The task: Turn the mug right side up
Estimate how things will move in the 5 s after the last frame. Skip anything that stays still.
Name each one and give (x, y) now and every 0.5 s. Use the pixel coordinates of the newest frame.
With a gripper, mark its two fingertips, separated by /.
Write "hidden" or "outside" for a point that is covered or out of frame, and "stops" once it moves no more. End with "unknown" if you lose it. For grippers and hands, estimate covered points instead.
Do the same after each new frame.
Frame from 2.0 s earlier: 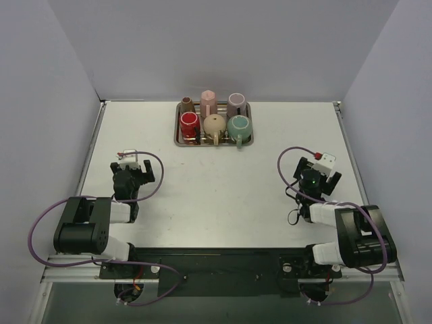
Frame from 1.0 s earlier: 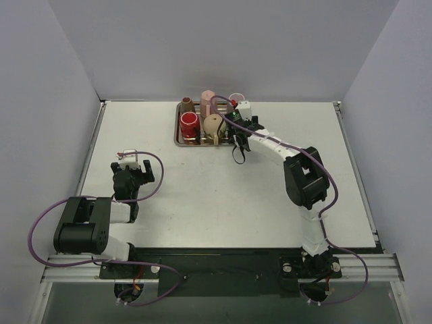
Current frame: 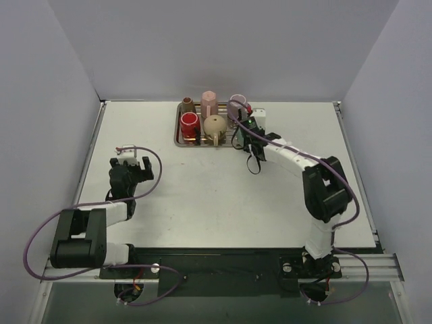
green mug: (243, 128) (237, 119) (207, 118) (183, 120) (146, 145) (134, 158) (134, 161) stops
beige mug: (215, 127) (215, 127) (215, 127) (215, 127) hidden hidden (215, 127) (215, 126) (208, 117) (194, 107) (170, 118)
robot's left gripper: (130, 163)/(150, 162) (168, 126)/(178, 129) (188, 131)/(192, 126) (186, 121)/(186, 121) (152, 148)/(153, 148) (141, 170)/(141, 171) (137, 160)/(144, 165) (141, 146)/(149, 152) (154, 144)/(164, 148) (172, 126)/(176, 125) (170, 115)/(170, 115)
robot's right gripper: (250, 145)/(254, 145) (236, 135)/(240, 136) (210, 134)/(214, 134) (189, 136)/(192, 138) (190, 128)/(210, 127) (214, 140)/(230, 137) (214, 137)/(222, 137) (218, 136)/(221, 136) (224, 129)/(227, 130) (192, 123)/(195, 124) (174, 128)/(177, 129)

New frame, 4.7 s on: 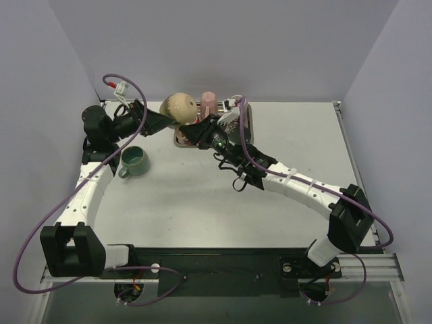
beige mug: (178, 109) (164, 126) (160, 161) (159, 173) stops
red mug: (190, 126) (190, 126) (190, 126) (190, 126) (190, 126) (194, 123) (196, 119) (207, 101) (197, 108) (200, 104) (196, 107)
robot's left gripper: (171, 119)/(175, 118) (169, 122)/(169, 122) (169, 174)/(169, 174) (168, 182)/(168, 182) (161, 172)/(169, 181) (153, 158)/(163, 168) (155, 158)/(166, 166) (154, 125)/(163, 125) (164, 123)/(170, 124) (161, 116)/(178, 132) (158, 121)/(177, 137)
robot's right gripper: (181, 127)/(184, 127) (172, 129)/(187, 133) (199, 119)/(217, 117) (193, 140)/(208, 137) (188, 126)/(202, 126) (193, 132)/(199, 132) (197, 139)/(199, 139) (192, 106)/(194, 106) (184, 117)/(186, 118) (188, 105)/(189, 105) (183, 105)/(184, 106)

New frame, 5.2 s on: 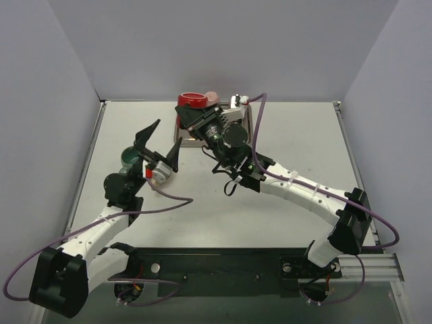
red mug: (192, 109) (184, 115) (175, 124) (164, 139) (125, 173) (117, 198) stops
robot's left gripper: (160, 120)/(181, 136) (157, 119)/(178, 132) (160, 122)/(160, 122) (152, 127)/(153, 127) (114, 175)/(114, 175) (108, 199)/(108, 199) (104, 197)/(112, 199) (100, 187)/(112, 189) (98, 181)/(111, 184) (98, 175)/(111, 178) (97, 174)/(110, 178)
robot's right gripper: (177, 107)/(178, 108) (167, 113)/(169, 114) (163, 117)/(164, 118) (189, 118)/(209, 127) (233, 105)/(258, 106) (232, 122)/(248, 120) (235, 113)/(247, 113) (236, 115)/(245, 113) (235, 120)/(242, 118) (239, 116)/(245, 118) (237, 114)/(245, 116)

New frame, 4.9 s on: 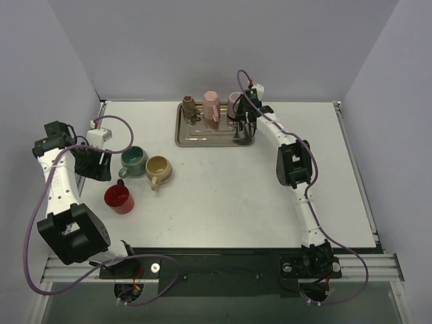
mauve mug with black handle: (236, 106) (235, 106) (235, 105) (234, 105) (235, 107) (236, 111) (237, 113) hidden (244, 113) (248, 116) (230, 101)
robot's left gripper: (97, 174)/(111, 178) (96, 173)/(110, 178) (95, 172)/(109, 177) (96, 171)/(110, 176) (96, 170)/(109, 176) (95, 169)/(110, 176) (96, 168)/(110, 175) (98, 167)/(112, 174) (95, 165)/(111, 174) (112, 161)/(126, 169) (160, 128)/(168, 129)
robot's right gripper: (239, 116)/(245, 117) (237, 109)/(243, 110) (238, 108)/(240, 108) (235, 130)/(239, 130) (237, 146)/(243, 146) (242, 163)/(254, 161) (234, 121)/(249, 121) (231, 121)/(242, 122) (236, 118)/(238, 119) (238, 125)/(241, 126) (226, 108)/(228, 109)

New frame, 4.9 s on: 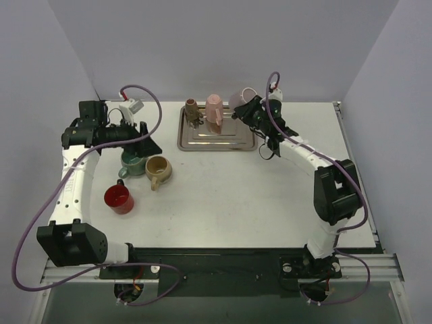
mauve mug with black handle: (243, 101) (198, 102) (177, 101) (144, 128) (107, 162) (96, 174) stops
tall pink mug: (214, 109) (214, 109) (214, 109) (214, 109) (214, 109) (214, 109) (214, 109) (214, 109) (214, 109) (214, 108) (220, 117)
small brown mug: (192, 110) hidden hidden hidden (192, 110) (192, 110) (192, 110) (192, 110) (192, 110) (192, 110) (197, 119)
metal tray: (217, 128) (217, 128) (217, 128) (217, 128) (217, 128) (217, 128) (217, 128) (217, 128) (217, 128) (218, 127) (224, 136)
robot's left gripper: (152, 145)/(162, 150) (168, 108)/(169, 107) (174, 108)/(172, 107) (159, 106)/(160, 106) (113, 170)/(114, 170) (98, 175)/(99, 175) (104, 176)/(105, 176) (104, 178)/(114, 180) (97, 170)/(113, 174) (97, 168)/(113, 173) (95, 165)/(112, 171)
robot's right gripper: (235, 110)/(237, 111) (185, 119)/(186, 118) (173, 118)/(175, 118) (179, 116)/(195, 115) (212, 111)/(232, 110) (213, 118)/(229, 117) (213, 121)/(228, 119) (218, 144)/(234, 135) (228, 156)/(231, 145) (233, 149)/(234, 144) (237, 156)/(237, 154)

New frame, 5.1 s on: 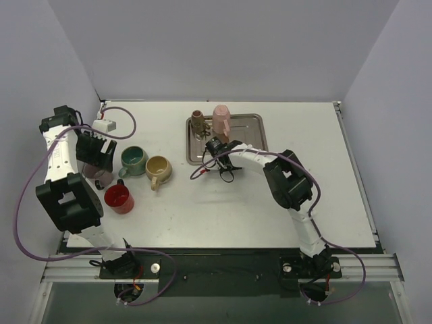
tall pink mug: (221, 120) (226, 134) (226, 134) (226, 134) (226, 134) (203, 119) (180, 121) (172, 123) (151, 158) (141, 187) (137, 199)
small brown mug: (198, 122) (202, 133) (203, 133) (203, 133) (203, 133) (203, 133) hidden hidden (203, 133) stops
metal tray: (226, 139) (228, 153) stops
robot's left gripper: (95, 164)/(112, 170) (97, 164)/(114, 171) (105, 163)/(121, 169) (112, 160)/(127, 167) (126, 158)/(140, 167) (161, 145)/(166, 149) (166, 121)/(167, 128) (172, 125)/(172, 125) (149, 171)/(150, 172) (144, 204)/(145, 205) (140, 202)/(147, 208)
robot's right gripper: (242, 162)/(242, 161) (244, 184)/(244, 175) (224, 147)/(244, 139) (220, 146)/(237, 142) (227, 141)/(229, 140) (208, 131)/(211, 130) (185, 135)/(187, 134) (176, 136)/(179, 135) (200, 145)/(220, 140) (204, 144)/(218, 135) (212, 145)/(218, 133)

